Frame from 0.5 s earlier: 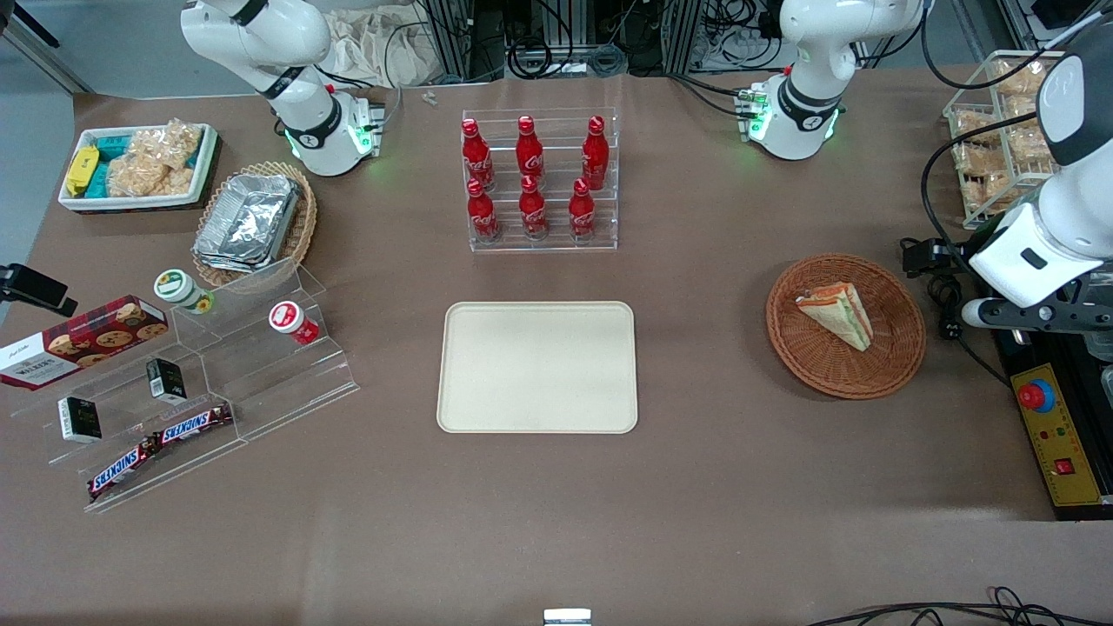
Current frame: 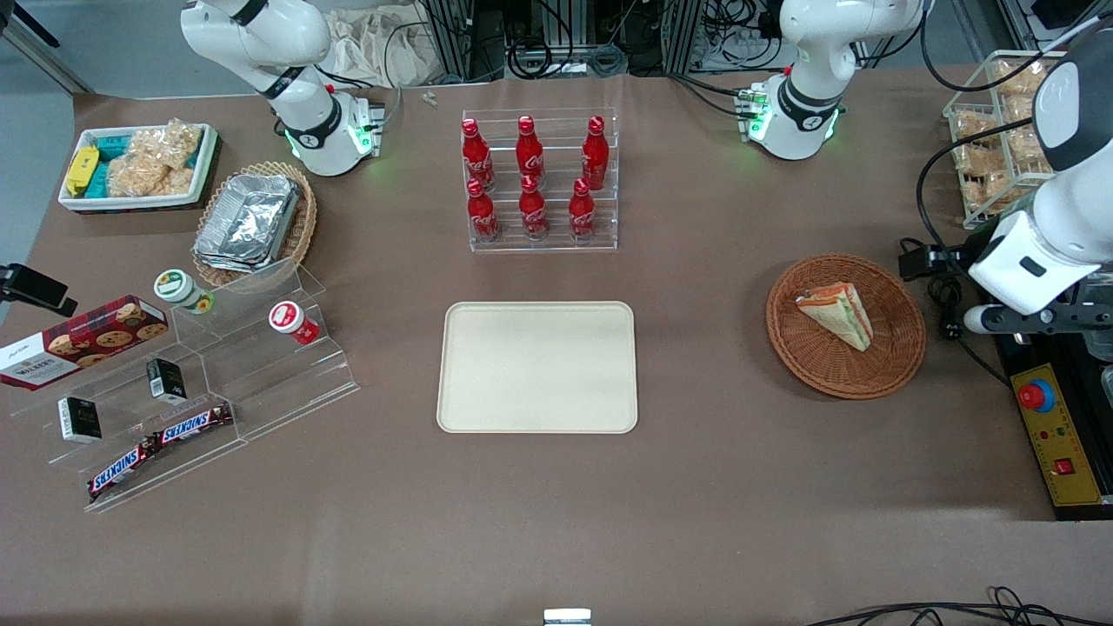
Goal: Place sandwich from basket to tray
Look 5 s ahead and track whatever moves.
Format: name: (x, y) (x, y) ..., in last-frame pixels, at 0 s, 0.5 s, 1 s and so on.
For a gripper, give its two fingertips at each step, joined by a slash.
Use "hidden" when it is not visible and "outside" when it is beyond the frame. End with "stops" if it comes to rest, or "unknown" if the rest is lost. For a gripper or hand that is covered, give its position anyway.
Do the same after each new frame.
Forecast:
wrapped triangular sandwich: (838, 313) (838, 313) (838, 313) (838, 313) (838, 313) (841, 315) (846, 318) (824, 315) (798, 311) (687, 351) hidden
gripper: (906, 284)/(974, 283) (877, 303)/(933, 279) (851, 298)/(896, 272) (834, 313)/(871, 286) (830, 317)/(864, 289) (827, 315)/(860, 288) (837, 319)/(850, 307) (865, 306)/(874, 300) (802, 302)/(814, 297) (628, 339)/(639, 339) (602, 366)/(612, 365)

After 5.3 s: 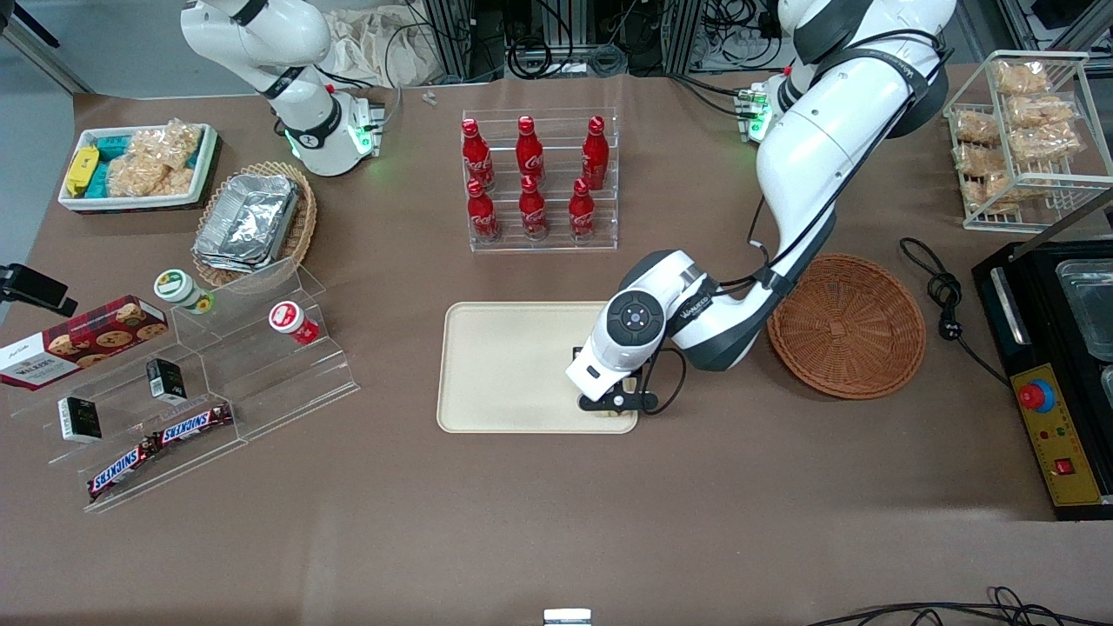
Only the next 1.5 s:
gripper: (598, 369)/(614, 369) (583, 377)/(631, 375) (654, 383)/(709, 374) (777, 339)/(841, 337)

